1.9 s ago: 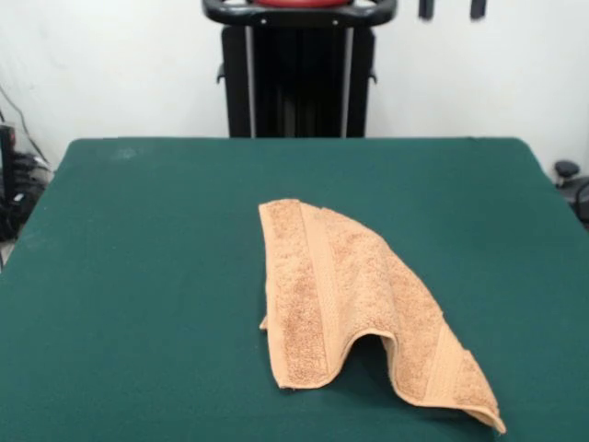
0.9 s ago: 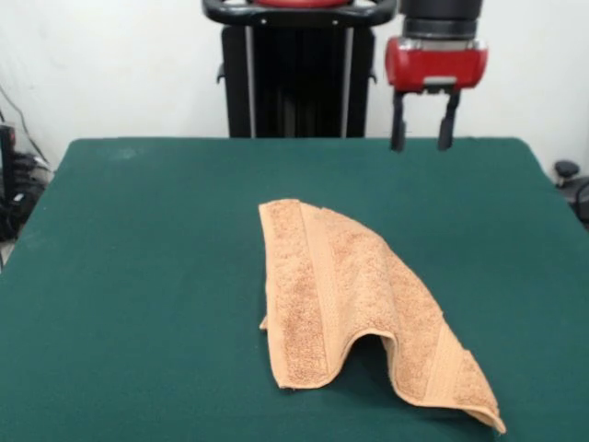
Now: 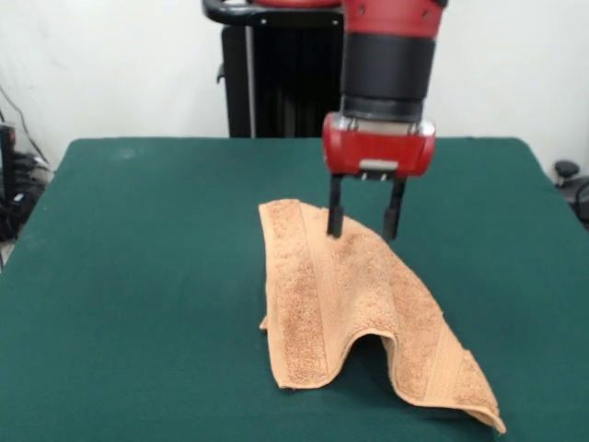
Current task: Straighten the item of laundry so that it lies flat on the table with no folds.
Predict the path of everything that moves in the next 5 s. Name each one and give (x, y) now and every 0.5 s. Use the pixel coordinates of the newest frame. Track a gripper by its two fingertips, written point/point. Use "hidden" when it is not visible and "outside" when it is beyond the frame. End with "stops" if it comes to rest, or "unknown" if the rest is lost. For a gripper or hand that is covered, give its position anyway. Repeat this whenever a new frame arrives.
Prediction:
orange towel: (361, 315) (361, 315) (361, 315) (362, 317) (362, 318) (359, 320) (329, 322) (262, 315) (244, 315) (209, 311) (163, 300)
gripper: (386, 238)/(346, 235) (344, 288)/(306, 284) (310, 298)/(274, 294) (312, 310)/(276, 305) (297, 311)/(297, 311) (297, 308)/(297, 308) (243, 270)/(243, 270) (159, 229)/(159, 229) (149, 234)/(149, 234) (134, 241)/(134, 241) (85, 243)/(85, 243)

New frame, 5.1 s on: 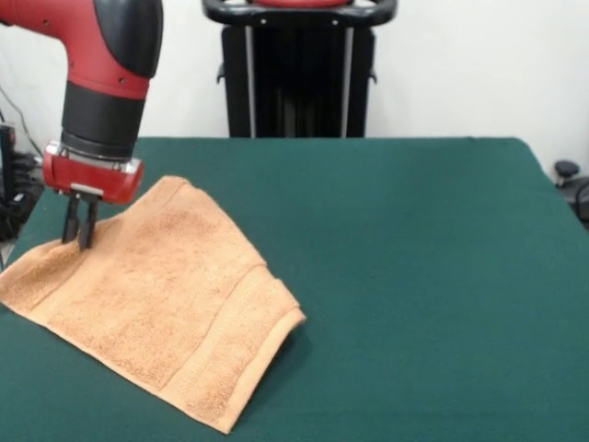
orange towel: (157, 298) (156, 298) (151, 298) (149, 300) (146, 303) (139, 310) (134, 320) (133, 324) (136, 324) stops
gripper: (82, 249)/(82, 249) (84, 260)/(84, 260) (76, 263)/(76, 263) (68, 269)/(68, 269) (61, 279)/(61, 279) (43, 302)/(43, 302) (27, 332)/(27, 332) (22, 335)/outside (67, 346)/(25, 338) (122, 341)/(80, 333) (144, 309)/(103, 300)

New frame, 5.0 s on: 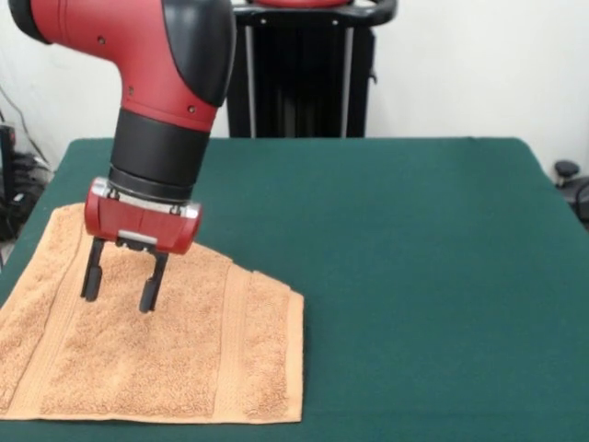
orange towel: (139, 325) (139, 325) (139, 325) (139, 325) (139, 325) (139, 325) (139, 326) (139, 325) (146, 322) (168, 312) (237, 291)
gripper: (142, 310)/(101, 302) (175, 327)/(133, 318) (224, 343)/(184, 336) (259, 340)/(220, 333) (264, 333)/(226, 326) (265, 341)/(229, 334) (261, 348)/(231, 342) (247, 343)/(247, 343) (254, 342)/(254, 342) (281, 324)/(281, 324) (344, 285)/(344, 285)

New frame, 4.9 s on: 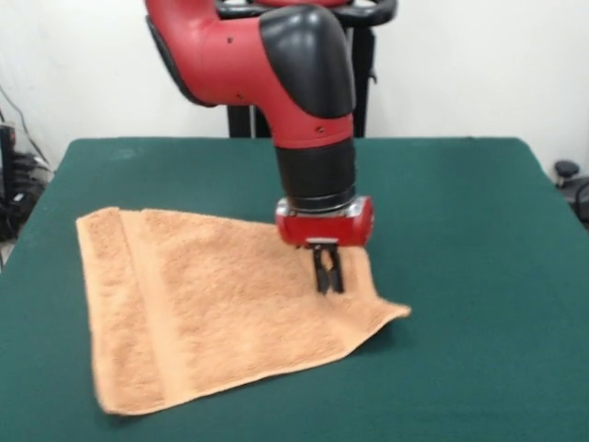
orange towel: (220, 298) (307, 263) (364, 233) (378, 222) (384, 221) (385, 221) (385, 223) (384, 225) (383, 228) (383, 230) (380, 235)
gripper: (338, 289)/(338, 289) (404, 233)/(404, 233) (456, 182)/(456, 182) (465, 162)/(465, 162) (431, 187)/(402, 181) (412, 206)/(383, 199) (382, 271)/(352, 261) (380, 285)/(348, 275) (379, 285)/(348, 275) (358, 283)/(358, 283) (349, 281)/(349, 281)

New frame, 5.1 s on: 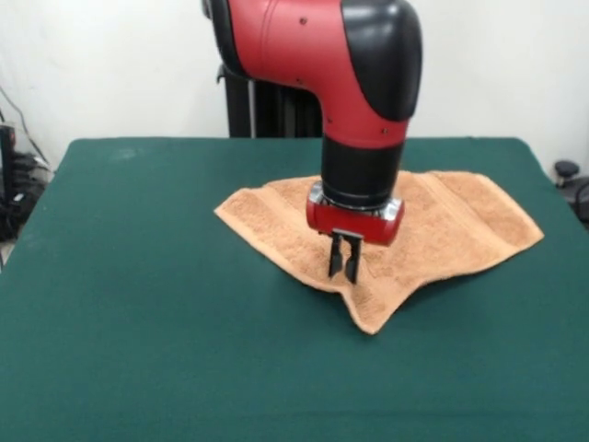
orange towel: (379, 237) (384, 230) (377, 189) (333, 211) (313, 227) (326, 174) (387, 97) (469, 60) (497, 63) (398, 186) (370, 224)
gripper: (346, 281)/(346, 281) (348, 201)/(348, 201) (362, 85)/(362, 85) (292, 86)/(292, 86) (285, 111)/(285, 111) (305, 53)/(305, 53) outside outside outside (433, 91)/(433, 91) (382, 157)/(382, 157)

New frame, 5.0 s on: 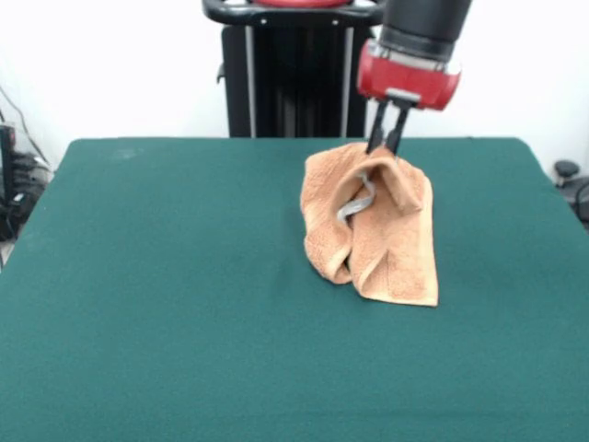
orange towel: (370, 224) (366, 226) (358, 224) (359, 224) (353, 226) (329, 230) stops
gripper: (376, 163)/(376, 163) (320, 185)/(320, 185) (279, 194)/(279, 194) (287, 197)/(280, 195) (310, 187)/(277, 174) (349, 137)/(310, 123) (359, 166)/(316, 152) (346, 232)/(305, 216) (349, 262)/(310, 247) (395, 276)/(355, 262) (402, 275)/(363, 262)

